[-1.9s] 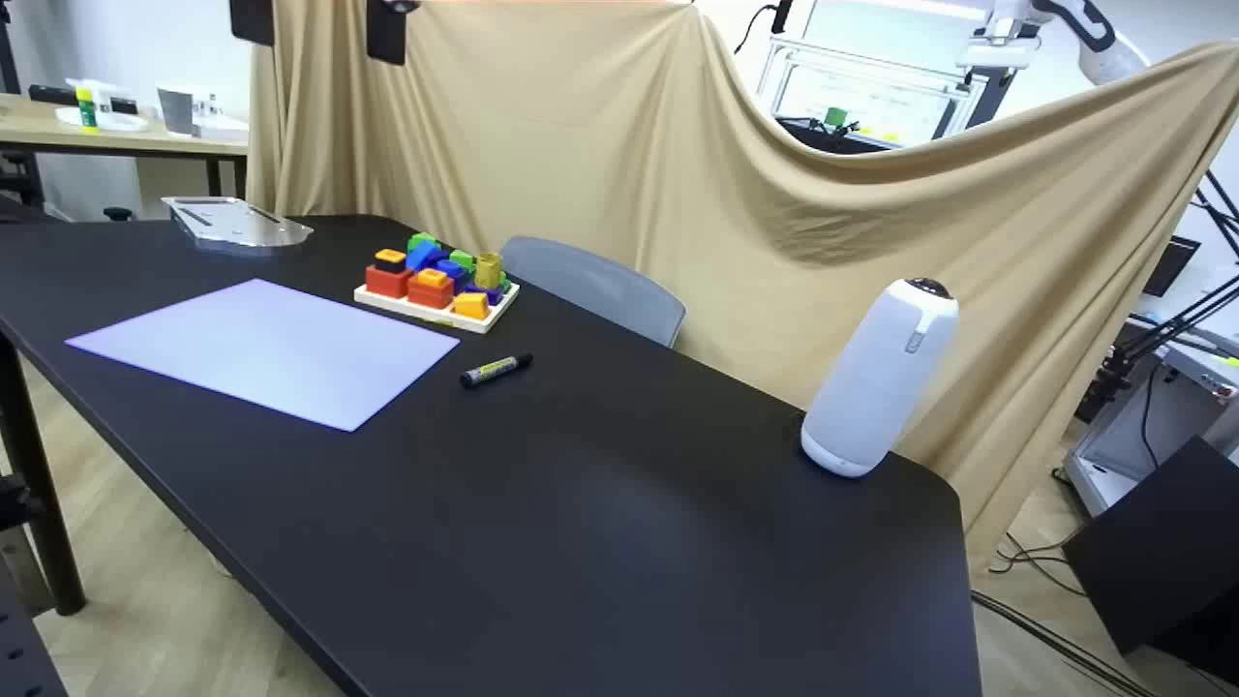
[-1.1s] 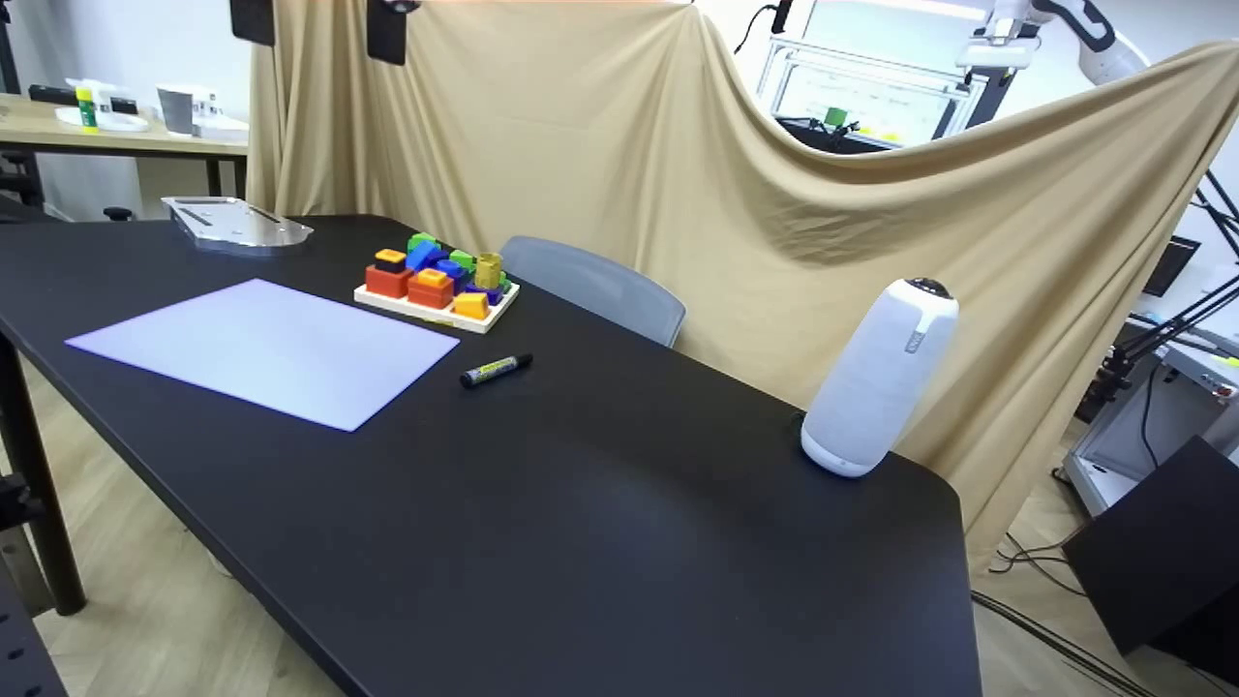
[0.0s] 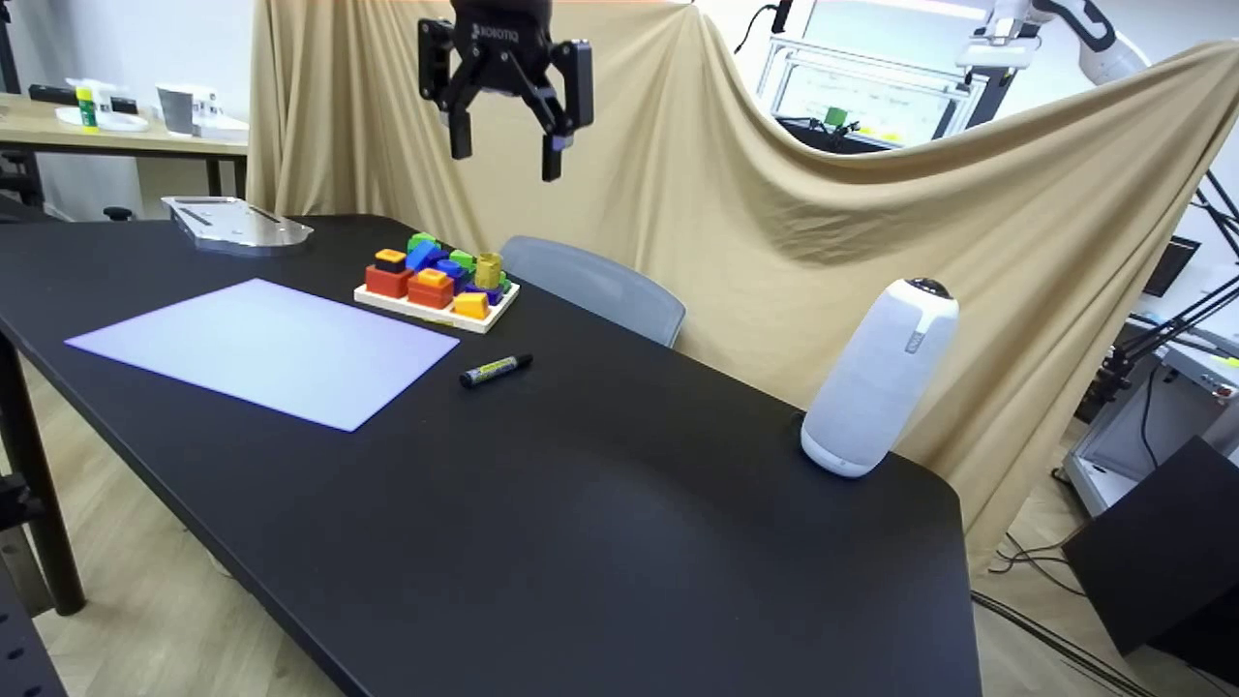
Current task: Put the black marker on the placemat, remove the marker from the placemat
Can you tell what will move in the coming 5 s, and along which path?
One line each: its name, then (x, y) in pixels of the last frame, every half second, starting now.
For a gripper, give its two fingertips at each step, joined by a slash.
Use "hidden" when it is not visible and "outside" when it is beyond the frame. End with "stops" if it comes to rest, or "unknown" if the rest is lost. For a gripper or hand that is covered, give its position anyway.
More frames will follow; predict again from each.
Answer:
gripper: (549, 179)/(467, 160) (547, 214)/(475, 190) (550, 229)/(482, 205) (502, 297)/(447, 266) (512, 344)/(460, 314) (523, 355)/(471, 327) (521, 356)/(469, 329) (512, 375)/(460, 348) (508, 373)/(477, 357) (503, 371)/(492, 365) (499, 368)/(488, 362)

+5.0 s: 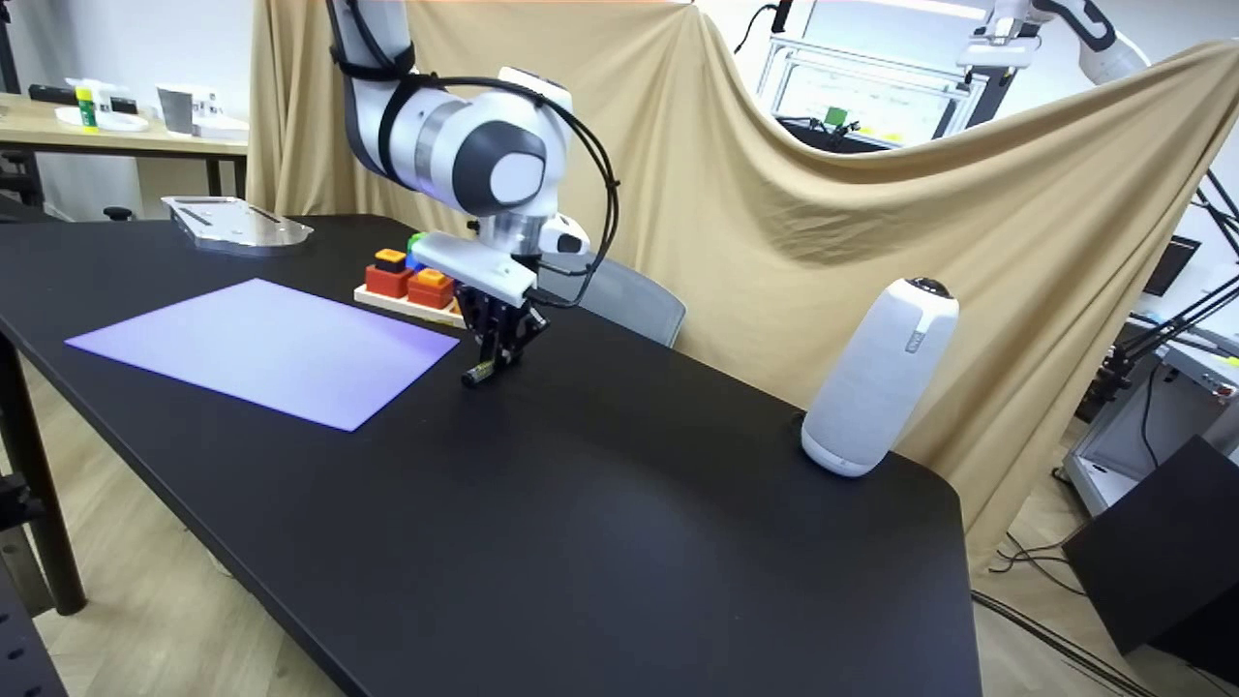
black marker with yellow label: (492, 366) (440, 341) (389, 343) (388, 347) (388, 352) (387, 356) (389, 356) (395, 357) (459, 371) (507, 388) (512, 408)
gripper: (499, 368)/(488, 362) (445, 340)/(433, 336) (398, 343)/(384, 339) (410, 356)/(371, 344) (427, 348)/(362, 328) (425, 345)/(359, 325) (412, 356)/(373, 344) (408, 353)/(394, 349) (478, 353)/(465, 348) (528, 389)/(517, 382) (541, 415)/(514, 394)

